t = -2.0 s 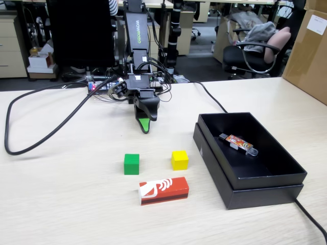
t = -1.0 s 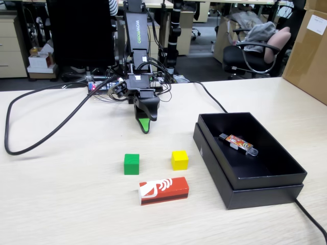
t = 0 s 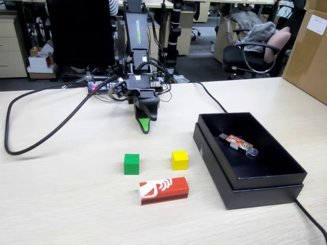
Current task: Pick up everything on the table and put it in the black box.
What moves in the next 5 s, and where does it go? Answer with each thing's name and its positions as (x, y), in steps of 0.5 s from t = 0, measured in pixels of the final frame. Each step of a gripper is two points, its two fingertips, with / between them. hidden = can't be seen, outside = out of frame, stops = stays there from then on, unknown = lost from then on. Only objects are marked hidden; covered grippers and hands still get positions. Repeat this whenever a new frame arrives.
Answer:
yellow cube: (180, 160) (180, 160) (180, 160) (180, 160) (180, 160) (180, 160) (179, 157) (190, 138) (221, 104) (230, 104) (227, 121)
robot gripper: (146, 133)/(154, 120) (147, 130)/(156, 123) (158, 111)/(168, 111) (173, 121)/(186, 128) (174, 153)/(184, 166) (176, 159)/(184, 170) (176, 158)/(182, 165) (186, 140)/(194, 146) (215, 108)/(228, 109) (224, 107)/(239, 109) (223, 115)/(239, 118)

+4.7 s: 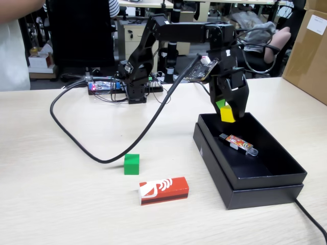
yellow cube: (228, 114) (226, 125) (224, 137) (222, 146) stops
green cube: (132, 164) (132, 164) (132, 164) (132, 164) (132, 164) (132, 164) (132, 164) (132, 163) (161, 138) (214, 108) (226, 125)
robot gripper: (223, 115)/(237, 119) (223, 115)/(240, 117) (224, 114)/(243, 116) (214, 117)/(232, 119) (161, 131)/(167, 140) (136, 146)/(137, 158) (131, 160)/(130, 174) (131, 163)/(131, 175) (160, 139)/(165, 146) (210, 111)/(223, 114) (222, 127)/(235, 131)

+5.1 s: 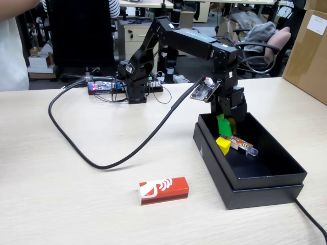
green cube: (226, 128) (230, 139) stops
red and white carton: (164, 191) (164, 191) (164, 191) (164, 191) (164, 191) (164, 190) (163, 187) (191, 153) (226, 111) (238, 106) (233, 124)
robot gripper: (222, 129)/(234, 134) (223, 129)/(239, 132) (203, 114)/(216, 113) (171, 136)/(181, 140) (158, 163)/(168, 172) (159, 182)/(168, 195) (162, 185)/(168, 197) (187, 152)/(197, 161) (219, 111)/(234, 116) (229, 104)/(247, 108) (224, 120)/(244, 125)

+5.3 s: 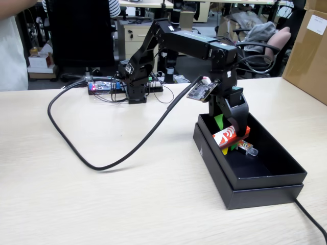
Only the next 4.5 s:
robot gripper: (221, 130)/(242, 136) (208, 104)/(229, 100) (160, 128)/(173, 129) (149, 129)/(159, 124) (149, 130)/(158, 119) (149, 131)/(157, 115) stops

